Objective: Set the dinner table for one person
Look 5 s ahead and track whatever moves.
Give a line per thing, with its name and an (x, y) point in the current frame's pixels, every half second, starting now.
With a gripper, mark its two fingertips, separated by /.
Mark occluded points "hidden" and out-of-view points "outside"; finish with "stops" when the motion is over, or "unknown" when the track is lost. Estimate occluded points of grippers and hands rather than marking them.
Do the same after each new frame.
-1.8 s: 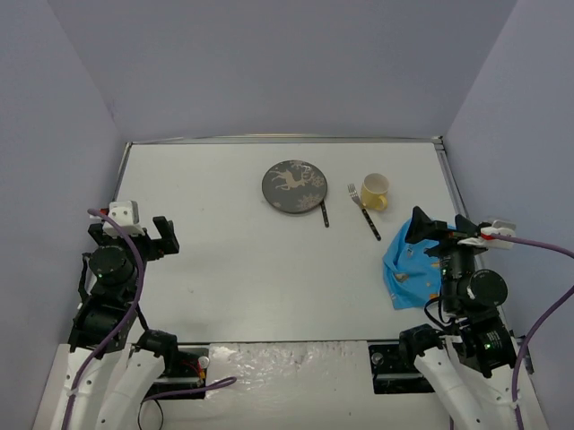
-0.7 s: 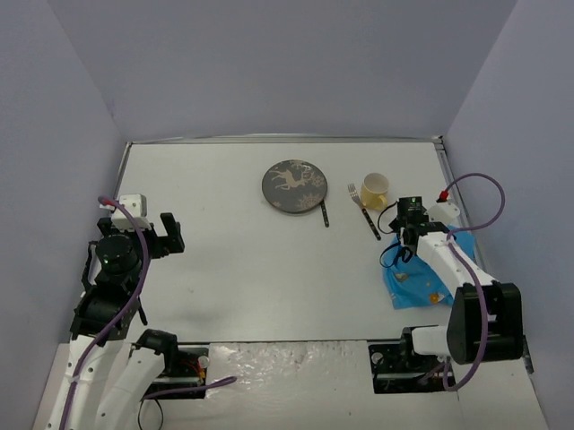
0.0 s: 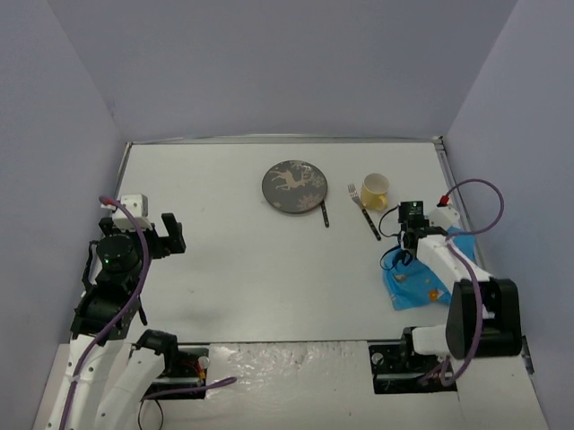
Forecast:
blue patterned placemat: (425, 267) (398, 228) (269, 230) (243, 265) (257, 284) (265, 284) stops
robot's left gripper: (145, 225)/(181, 223) (152, 215)/(188, 212) (137, 214)/(175, 209) (141, 224)/(178, 218) (181, 256)/(210, 244) (185, 262)/(211, 249) (185, 264)/(208, 253) (186, 260)/(205, 251) (189, 263)/(205, 256) (201, 260)/(201, 260) (193, 258)/(193, 258)
robot's right gripper: (414, 242)/(414, 242) (364, 171)/(364, 171) (237, 161)/(237, 161) (306, 210)/(306, 210) (319, 265)/(338, 266) (340, 240)/(366, 244) (342, 235)/(368, 239) (341, 237)/(366, 240) (341, 237)/(365, 242) (339, 237)/(363, 242) (339, 232)/(360, 235)

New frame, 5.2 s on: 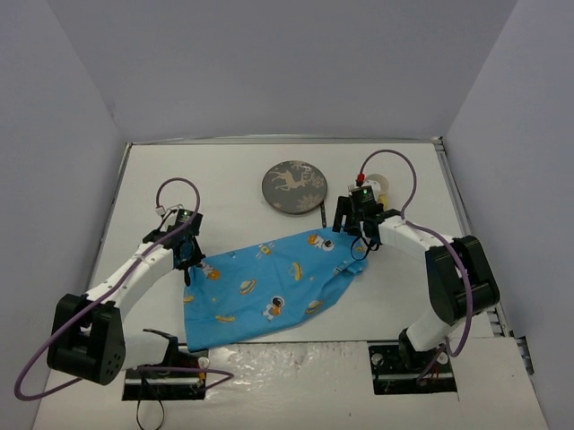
blue patterned placemat: (266, 285) (266, 285) (266, 285) (265, 279) (243, 213) (194, 231) (189, 257) (206, 274) (201, 262) (181, 220) (181, 256)
robot's left gripper: (193, 261)/(193, 261) (193, 261)/(193, 261) (193, 261)/(193, 261) (192, 257)/(192, 257) (145, 177)/(145, 177) (72, 184)/(72, 184) (104, 186)/(104, 186) (121, 214)/(121, 214) (112, 200)/(112, 200) (51, 187)/(51, 187) (32, 197)/(32, 197)
robot's right gripper: (338, 226)/(359, 229) (337, 224)/(357, 227) (339, 226)/(355, 228) (346, 229)/(346, 229) (344, 171)/(344, 171) (320, 178)/(320, 178) (289, 191)/(289, 191) (286, 220)/(286, 220) (280, 209)/(280, 209) (297, 186)/(297, 186) (295, 199)/(295, 199)

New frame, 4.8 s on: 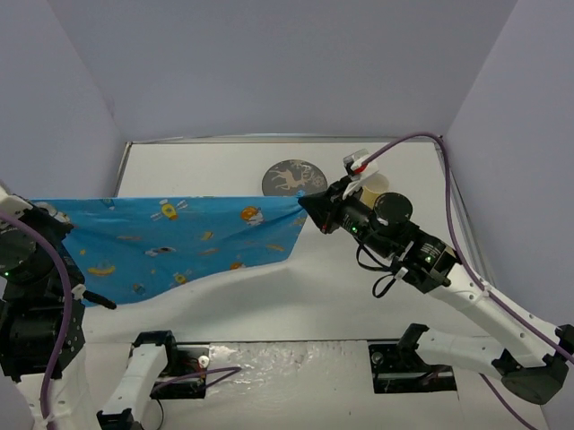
blue patterned placemat: (170, 242) (202, 283) (200, 281) (199, 279) (197, 277) stops
robot's left gripper: (31, 200)/(31, 200) (98, 200)/(98, 200) (117, 222)/(117, 222) (118, 219)/(118, 219) (118, 216)/(121, 215) (99, 210)/(126, 197) (125, 230)/(151, 218) (133, 229)/(157, 216) (137, 221)/(160, 209) (134, 215)/(157, 201) (121, 215)/(145, 196)
robot's right gripper: (301, 198)/(301, 198) (277, 208)/(277, 208) (282, 230)/(282, 230) (275, 221)/(275, 221) (267, 216)/(276, 214) (268, 209)/(286, 205) (262, 229)/(277, 225) (263, 234)/(277, 231) (266, 230)/(279, 229) (265, 230)/(281, 228) (269, 205)/(296, 201)

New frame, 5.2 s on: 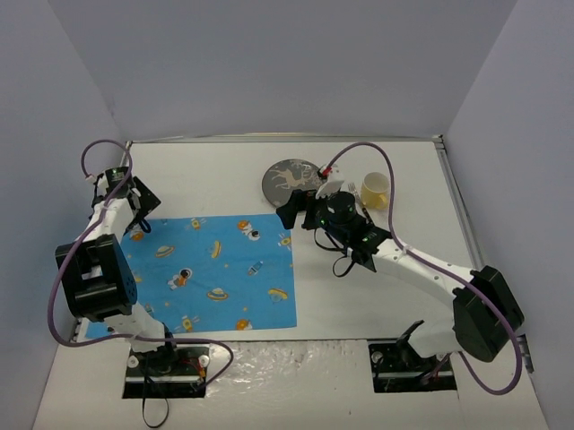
robot's left gripper: (130, 227)/(152, 208) (139, 234)/(159, 215) (140, 231)/(159, 212) (140, 230)/(159, 210) (122, 198)/(152, 180) (149, 218)/(183, 213) stops
robot's right gripper: (278, 211)/(304, 206) (292, 223)/(318, 219) (292, 224)/(318, 220) (293, 223)/(319, 221) (294, 212)/(319, 220) (293, 210)/(312, 223) (298, 200)/(310, 217) (300, 191)/(307, 209) (301, 196)/(304, 205) (303, 203)/(304, 203) (308, 207)/(308, 207)

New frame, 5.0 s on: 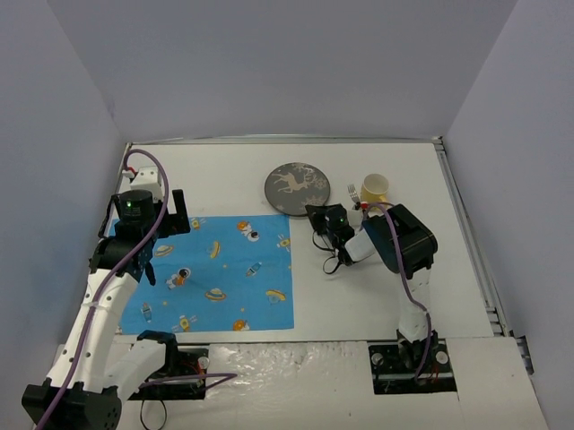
grey reindeer plate: (297, 189) (293, 195) (264, 196) (208, 249) (190, 270) (190, 276) stops
robot's left gripper: (149, 219)/(184, 215) (150, 219)/(185, 215) (146, 214)/(182, 210) (140, 217)/(177, 212) (140, 219)/(177, 214) (140, 221)/(177, 215) (140, 221)/(177, 216) (139, 221)/(176, 216) (148, 234)/(184, 231) stops
robot's right gripper: (307, 206)/(307, 206) (307, 211)/(307, 211) (282, 208)/(282, 208) (234, 246)/(234, 246) (216, 265)/(216, 265) (215, 271)/(216, 271) (209, 264)/(221, 266) (246, 241)/(267, 238) (361, 188)/(386, 190) (373, 197)/(393, 199) (377, 200)/(382, 201)

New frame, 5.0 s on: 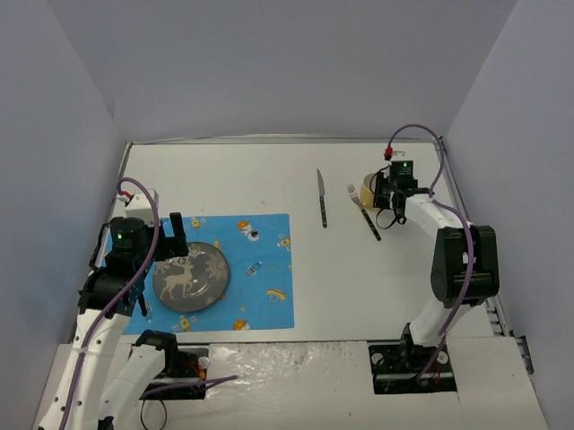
yellow mug: (375, 192) (375, 191) (316, 176) (269, 211) (265, 212) (266, 218) stops
robot's right gripper: (377, 200)/(382, 201) (378, 196)/(380, 196) (326, 184)/(328, 183) (276, 217)/(277, 216) (273, 218)/(274, 216) (275, 225)/(276, 224) (278, 229)/(288, 218) (311, 186)/(332, 181) (315, 205)/(328, 204) (317, 202)/(324, 202) (329, 207)/(330, 207)

